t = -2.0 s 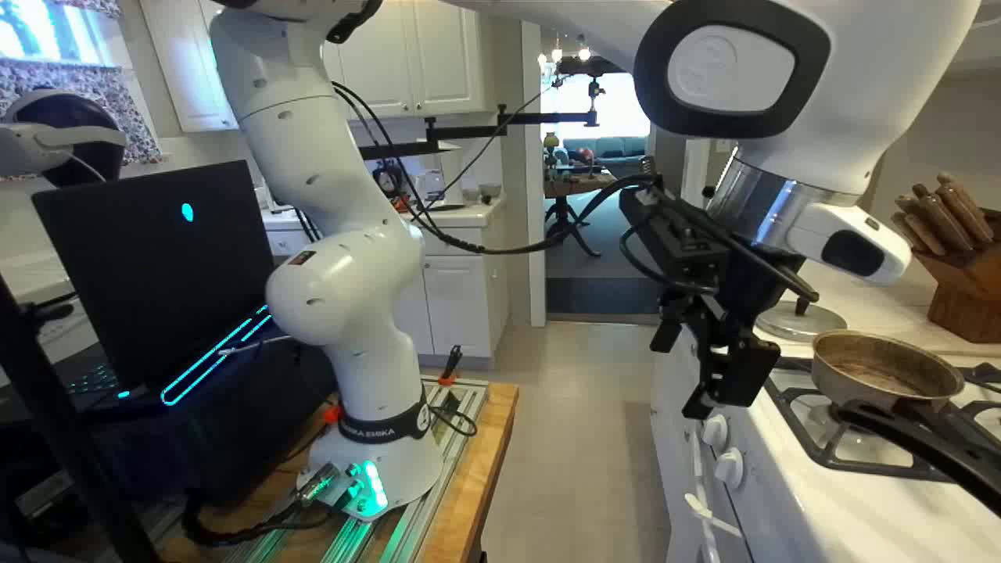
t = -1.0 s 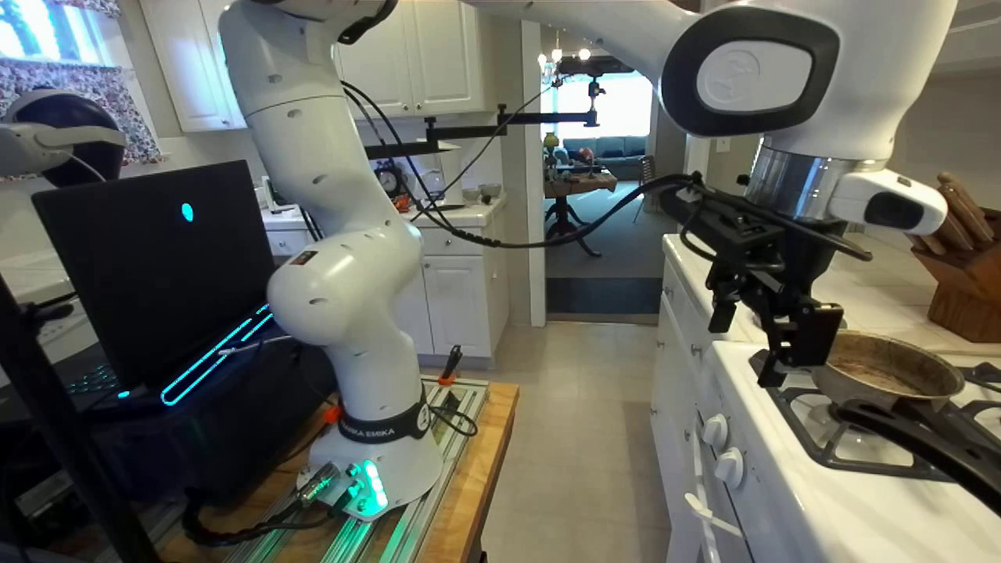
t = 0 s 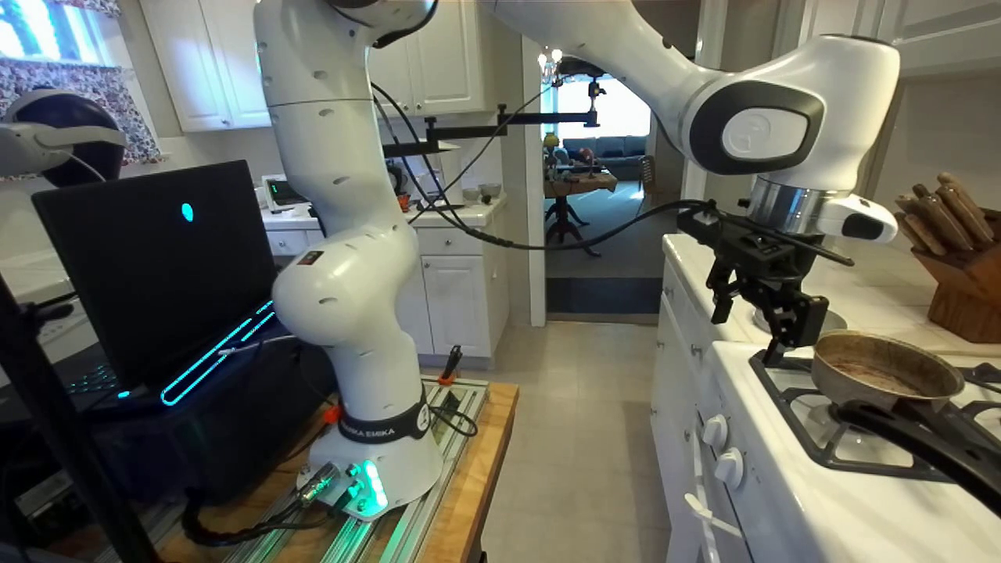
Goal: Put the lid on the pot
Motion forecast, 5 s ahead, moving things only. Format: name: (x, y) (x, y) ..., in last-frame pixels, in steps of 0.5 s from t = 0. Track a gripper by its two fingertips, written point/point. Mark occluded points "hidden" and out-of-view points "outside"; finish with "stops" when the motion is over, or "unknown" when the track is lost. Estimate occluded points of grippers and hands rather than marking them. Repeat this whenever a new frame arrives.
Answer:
gripper: (769, 363)/(721, 326) (779, 361)/(731, 325) (808, 327)/(753, 301) (825, 322)/(768, 302) (826, 315)/(771, 296) (817, 310)/(765, 293) (812, 310)/(762, 294) (814, 311)/(764, 295) (812, 305)/(765, 289) (805, 310)/(760, 294) (818, 310)/(772, 295)

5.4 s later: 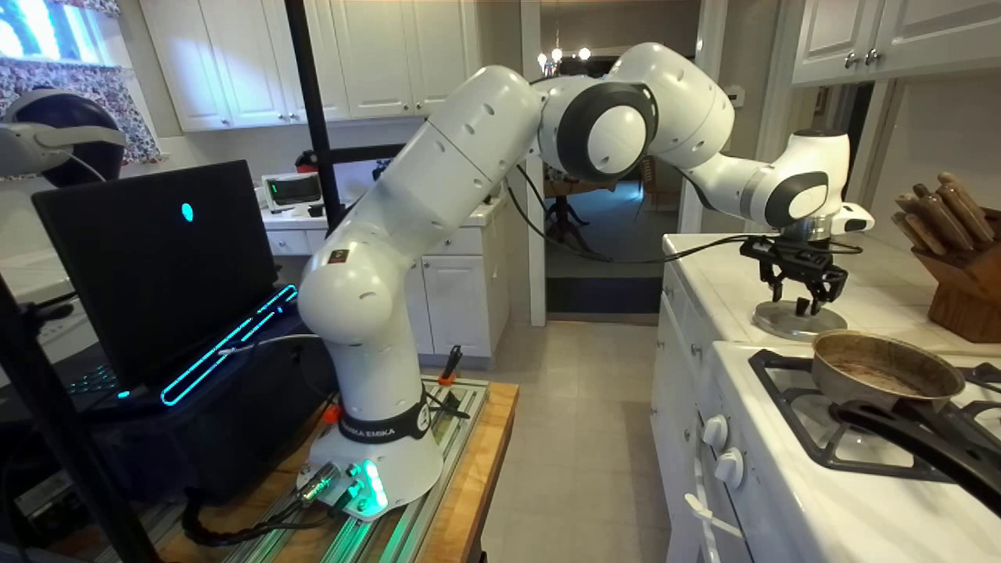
silver lid with black knob: (799, 319) (798, 317) (799, 314) (812, 300) (821, 297) (829, 293) (837, 295) (842, 305) (843, 309) (858, 321) (874, 332)
gripper: (815, 312)/(778, 300) (805, 310)/(792, 306) (806, 308)/(794, 304) (820, 290)/(807, 286) (834, 278)/(821, 274) (844, 273)/(832, 269) (843, 285)/(832, 279) (846, 294)/(836, 288) (843, 295)/(834, 289) (871, 300)/(861, 293) (881, 318)/(871, 310)

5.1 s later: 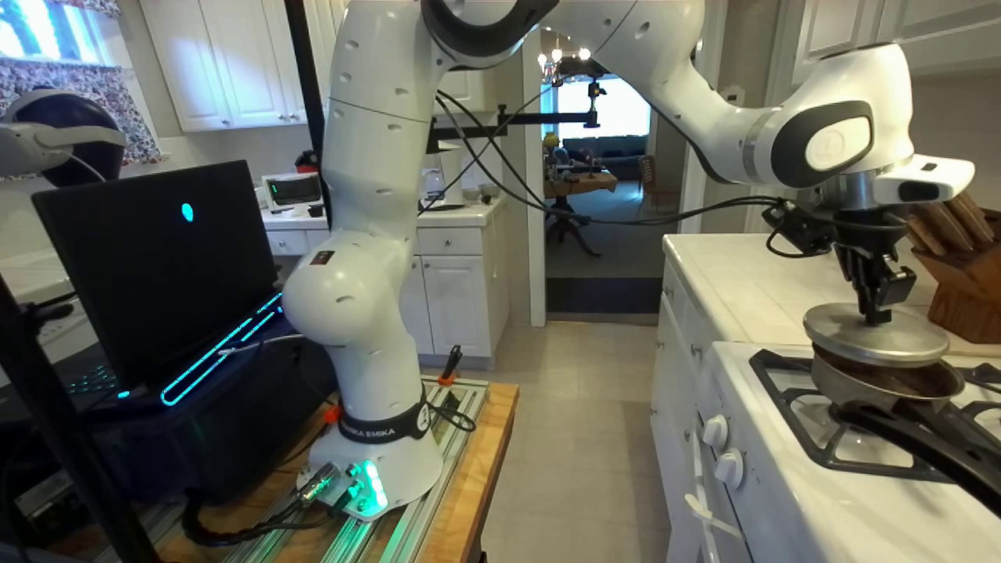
silver lid with black knob: (876, 333) (885, 338) (890, 340) (891, 343) (890, 347) (888, 353) stops
gripper: (881, 321)/(871, 313) (891, 329)/(882, 320) (896, 329)/(886, 320) (898, 331)/(888, 322) (896, 336)/(887, 327) (896, 344)/(887, 334) (896, 348)/(882, 332) (902, 350)/(874, 315) (884, 331)/(864, 297) (869, 305)/(847, 274) (854, 283)/(831, 256)

